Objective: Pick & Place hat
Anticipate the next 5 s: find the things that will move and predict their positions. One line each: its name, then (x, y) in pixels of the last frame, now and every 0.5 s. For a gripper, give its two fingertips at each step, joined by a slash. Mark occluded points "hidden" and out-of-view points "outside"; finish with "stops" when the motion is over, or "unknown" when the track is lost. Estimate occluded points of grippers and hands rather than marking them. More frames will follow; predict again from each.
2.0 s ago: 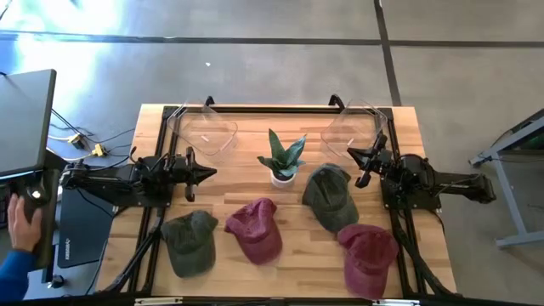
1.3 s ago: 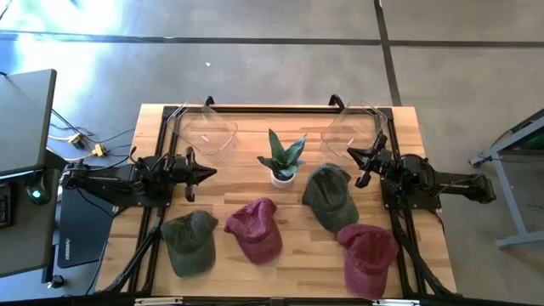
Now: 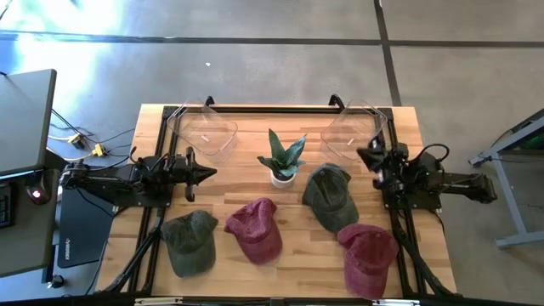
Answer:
dark green baseball cap: (330, 197) (330, 197) (330, 197) (330, 201) (330, 206) (319, 212) (311, 218) (312, 218) (313, 218) (312, 219) (308, 224)
robot's right gripper: (356, 152)/(356, 151) (329, 180)/(328, 175) (326, 184)/(328, 173) (324, 179)/(322, 168) (325, 187)/(325, 186) (330, 174)/(330, 173) (310, 238)/(310, 237) (306, 238)/(306, 226) (300, 251)/(301, 239) (298, 242)/(301, 231) (301, 235)/(301, 235)

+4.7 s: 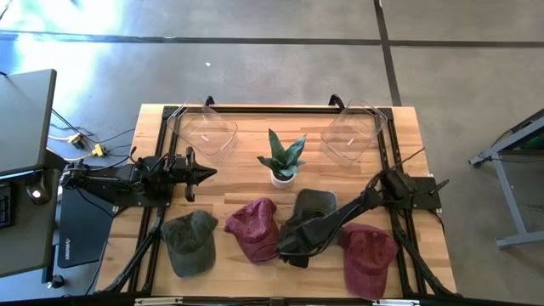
dark green baseball cap: (311, 220) (306, 226) (304, 219) (304, 221) (305, 224) (310, 238) (308, 214) (313, 154) (342, 108) (358, 119) (357, 119)
robot's right gripper: (301, 234)/(301, 233) (296, 247)/(296, 246) (295, 243)/(294, 235) (310, 256)/(308, 241) (311, 252)/(308, 244) (315, 258)/(315, 257) (317, 222)/(317, 221) (330, 144)/(330, 144) (362, 95)/(363, 95) (364, 108)/(364, 108) (374, 110)/(374, 109)

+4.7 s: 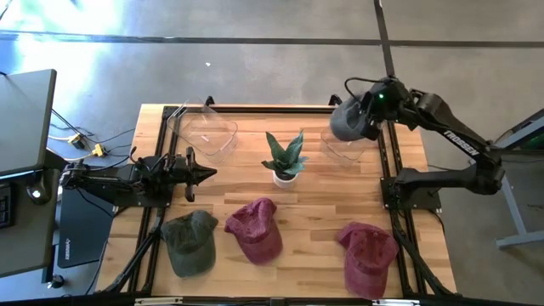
dark green baseball cap: (353, 118) (360, 119) (365, 118) stops
robot's left gripper: (217, 173)/(217, 173) (217, 173)/(217, 173) (217, 173)/(217, 173) (217, 173)/(217, 173) (217, 173)/(217, 173) (217, 173)/(217, 173) (217, 173)/(217, 173) (217, 173)/(217, 173) (217, 173)/(217, 173) (213, 164)/(213, 164) (227, 179)/(227, 179)
robot's right gripper: (366, 108)/(366, 108) (381, 108)/(381, 107) (370, 100)/(370, 100) (372, 99)/(371, 97) (380, 91)/(386, 79) (349, 132)/(356, 123) (340, 142)/(344, 137) (327, 163)/(331, 159) (314, 157)/(318, 155) (312, 164)/(316, 162) (314, 177)/(317, 172)

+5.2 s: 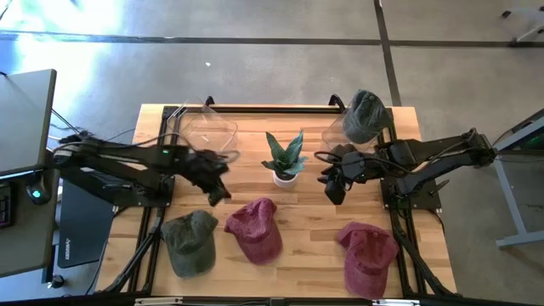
maroon baseball cap: (256, 230) (256, 230) (256, 231) (258, 235) (259, 235) (260, 236) (260, 236) (255, 234) (250, 232) (247, 231) (245, 234)
robot's left gripper: (231, 198)/(232, 199) (237, 205)/(247, 209) (244, 223)/(248, 225) (250, 223)/(250, 223) (228, 220)/(236, 223) (231, 229)/(236, 230) (242, 221)/(242, 221) (244, 197)/(244, 197) (222, 228)/(222, 233) (232, 243)/(223, 256) (235, 239)/(228, 252)
robot's right gripper: (319, 179)/(322, 173) (327, 180)/(329, 173) (331, 182)/(332, 175) (333, 182)/(334, 175) (331, 178)/(333, 171) stops

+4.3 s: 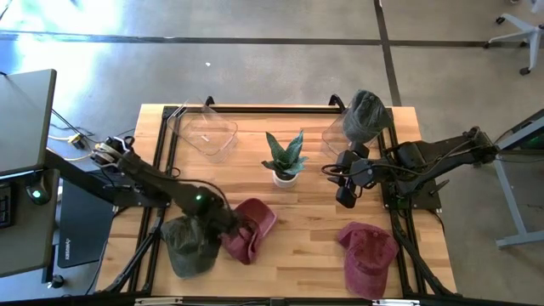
maroon baseball cap: (247, 230) (246, 233) (245, 235) (243, 237) (249, 200) (257, 220) (260, 230) (262, 230) (262, 230) (270, 222) (278, 213)
robot's left gripper: (219, 236)/(216, 249) (234, 242)/(225, 256) (234, 241)/(231, 248) (223, 246)/(223, 247) (238, 193)/(238, 194) (249, 237)/(249, 237) (244, 228)/(240, 238) (238, 253)/(230, 262) (250, 242)/(243, 251) (240, 244)/(239, 246) (255, 227)/(255, 227)
robot's right gripper: (329, 178)/(331, 171) (329, 179)/(331, 172) (329, 180)/(332, 173) (329, 180)/(331, 173) (329, 178)/(331, 171) (328, 175)/(331, 168) (329, 181)/(332, 174) (329, 178)/(331, 171) (329, 179)/(332, 172) (329, 180)/(332, 173) (325, 189)/(327, 182)

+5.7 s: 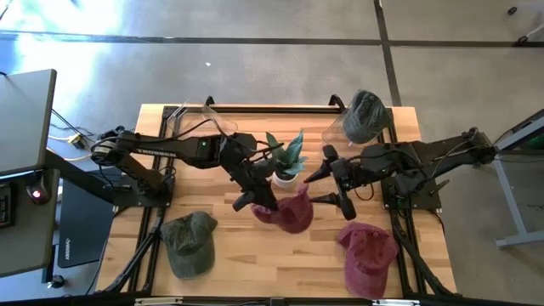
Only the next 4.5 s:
maroon baseball cap: (286, 211) (285, 212) (290, 212) (300, 199) (307, 198) (303, 211) (291, 222) (279, 232) (271, 191) (222, 139)
robot's left gripper: (279, 210)/(279, 210) (282, 211)/(282, 211) (285, 195)/(281, 203) (290, 188)/(288, 203) (304, 174)/(304, 196) (309, 185)/(308, 201) (304, 210)/(303, 210) (287, 222)/(287, 222) (286, 172)/(286, 172) (231, 111)/(231, 111)
robot's right gripper: (310, 201)/(305, 183) (298, 215)/(292, 203) (302, 215)/(302, 215) (306, 197)/(306, 197) (310, 197)/(310, 197) (311, 198)/(311, 198) (314, 203)/(314, 203) (314, 206)/(313, 205) (316, 206)/(310, 199) (311, 200)/(307, 194)

